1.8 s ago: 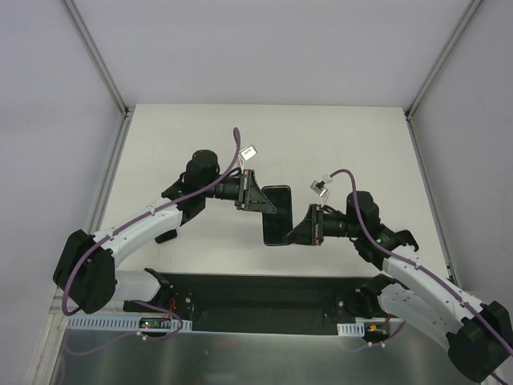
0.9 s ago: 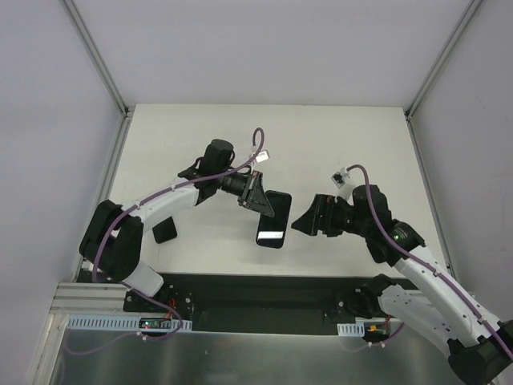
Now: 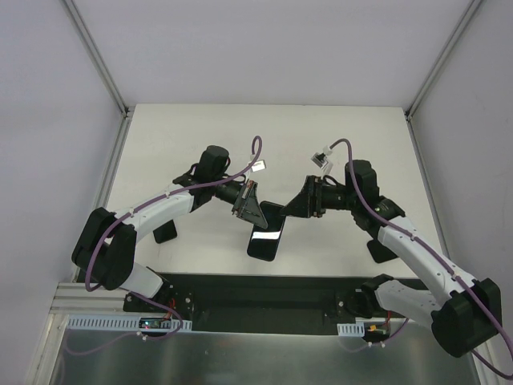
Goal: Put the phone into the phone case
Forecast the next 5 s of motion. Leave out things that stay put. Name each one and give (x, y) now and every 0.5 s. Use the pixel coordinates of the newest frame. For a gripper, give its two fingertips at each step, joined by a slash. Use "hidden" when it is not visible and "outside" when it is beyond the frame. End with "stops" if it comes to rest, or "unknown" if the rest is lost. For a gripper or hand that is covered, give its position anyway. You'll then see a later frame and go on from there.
black phone in case: (267, 231) (267, 230) (267, 228) (270, 221) (270, 219) (273, 211) (273, 193) (280, 194) (284, 196) stops
robot's left gripper: (269, 223)/(269, 223) (268, 224)/(268, 224) (268, 223)/(268, 223) (272, 211)/(272, 211) (270, 212)/(271, 212) (265, 208)/(271, 207) (216, 201)/(237, 193) (165, 220)/(189, 204) (150, 230)/(174, 212) (151, 234)/(172, 214) (154, 227)/(176, 209)
robot's right gripper: (280, 212)/(287, 211) (283, 211)/(283, 211) (278, 215)/(283, 213) (278, 224)/(280, 223) (279, 224)/(279, 224) (279, 220)/(280, 220) (280, 194)/(281, 195) (286, 196)/(286, 196) (294, 189)/(299, 192) (300, 195)/(319, 205) (305, 206)/(325, 215)

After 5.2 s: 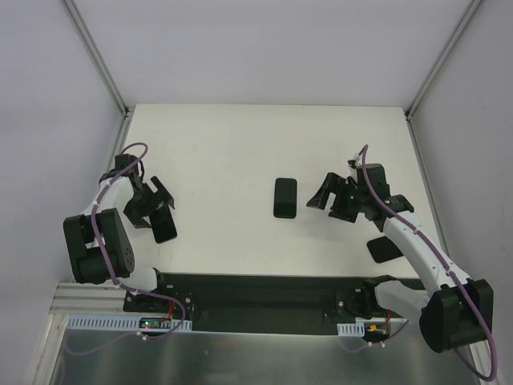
black case with camera holes: (389, 247) (389, 247) (389, 247) (391, 243) (379, 234) (338, 219) (300, 221) (265, 230) (256, 234) stops
robot's left gripper: (151, 225)/(173, 208) (149, 212)/(173, 197) (146, 213)/(170, 197) (145, 213)/(170, 198) (144, 214)/(169, 197) (138, 221)/(161, 202) (131, 233)/(152, 211) (136, 235)/(157, 215) (146, 233)/(168, 214) (150, 233)/(174, 218) (155, 232)/(177, 221)
robot's right gripper: (309, 204)/(330, 213) (365, 208)/(385, 229) (388, 244)/(400, 266) (395, 243)/(400, 253) (395, 247)/(395, 247) (354, 221)/(354, 221) (305, 215)/(305, 215) (274, 228)/(274, 228) (255, 231)/(275, 231) (258, 225)/(283, 224) (262, 223)/(288, 221)

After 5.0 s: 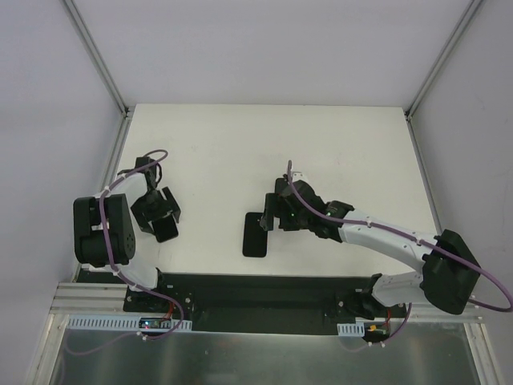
slim black phone: (163, 221) (169, 220) (204, 221) (227, 222) (240, 222) (245, 224) (282, 195) (314, 190) (323, 196) (325, 200) (312, 206)
black case with camera holes: (256, 234) (256, 234) (256, 234) (256, 234) (256, 234) (256, 234) (256, 234) (256, 234) (256, 235) (251, 231) (240, 226)
robot's left gripper: (155, 232)/(177, 222) (163, 229)/(183, 222) (193, 221)/(212, 222) (221, 225)/(238, 234) (227, 225)/(242, 237) (225, 225)/(241, 239) (222, 208)/(238, 228) (254, 203)/(259, 219) (258, 209)/(261, 221) (242, 215)/(242, 215) (214, 221)/(215, 221)
robot's right gripper: (262, 223)/(287, 222) (280, 213)/(304, 214) (289, 189)/(305, 192) (257, 202)/(266, 207) (253, 206)/(259, 210) (255, 212)/(256, 212) (302, 186)/(302, 186) (337, 187)/(337, 188) (345, 194)/(345, 194) (345, 195)/(345, 195) (335, 200)/(335, 200)

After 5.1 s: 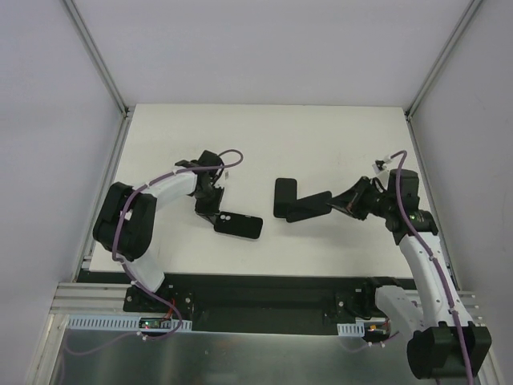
slim black phone: (309, 207) (287, 212) (265, 219) (254, 218) (250, 219) (245, 221) stops
robot's left gripper: (216, 223)/(217, 223) (200, 209)/(220, 206) (207, 211)/(207, 211) (210, 225)/(210, 225) (215, 228)/(216, 228) (216, 229)/(216, 228) (215, 228)/(216, 227) (214, 224)/(215, 224) (214, 224)/(215, 223) (203, 216)/(216, 211) (209, 220)/(210, 220)
robot's right gripper: (328, 202)/(328, 202) (304, 206)/(305, 206) (278, 214)/(278, 214) (267, 210)/(268, 210) (265, 214)/(266, 214) (262, 219)/(262, 219) (259, 225)/(259, 225) (257, 223)/(259, 223) (257, 222)/(259, 223) (252, 223)/(269, 226) (258, 204)/(268, 205)

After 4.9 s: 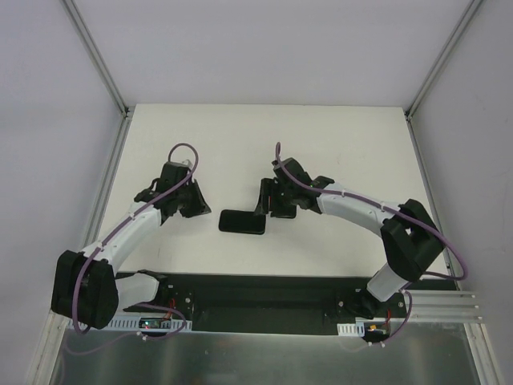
robot's left gripper: (209, 211)/(210, 210) (215, 234)/(215, 234) (221, 230)/(221, 230) (209, 213)/(218, 210) (216, 221)/(225, 216) (223, 224)/(228, 221) (225, 224)/(229, 222) (228, 224)/(230, 222) (233, 223)/(235, 222) (234, 223)/(235, 222) (241, 224)/(242, 223)
robot's right gripper: (256, 213)/(271, 214) (261, 201)/(266, 201) (261, 210)/(266, 210) (262, 230)/(268, 230) (245, 224)/(262, 222) (238, 223)/(255, 221) (237, 216)/(251, 220) (241, 218)/(255, 222) (243, 223)/(258, 224) (244, 217)/(256, 224) (242, 215)/(250, 222)

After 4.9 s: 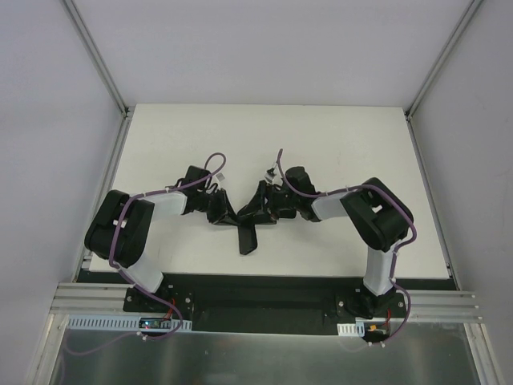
slim black phone: (248, 231) (250, 224) (252, 216) (252, 211) (250, 210) (250, 212) (249, 208) (249, 205) (249, 211) stops
black case with camera holes: (248, 231) (250, 224) (252, 216) (252, 211) (250, 210) (250, 212) (249, 208) (249, 205) (249, 211) stops
robot's left gripper: (240, 223)/(241, 222) (240, 225)/(243, 223) (231, 218)/(242, 214) (240, 219)/(245, 215) (246, 214)/(248, 212) (248, 212)/(249, 212) (247, 208)/(248, 207) (247, 206)/(248, 205) (247, 211)/(247, 209) (245, 220)/(245, 219) (244, 225)/(244, 222)
robot's right gripper: (241, 214)/(248, 221) (252, 225)/(254, 227) (259, 216)/(260, 216) (254, 200)/(254, 202) (251, 203)/(251, 205) (254, 212)/(255, 221) (255, 228)/(255, 233) (255, 228)/(255, 229) (252, 218)/(252, 224) (250, 205)/(250, 208) (255, 196)/(255, 197)

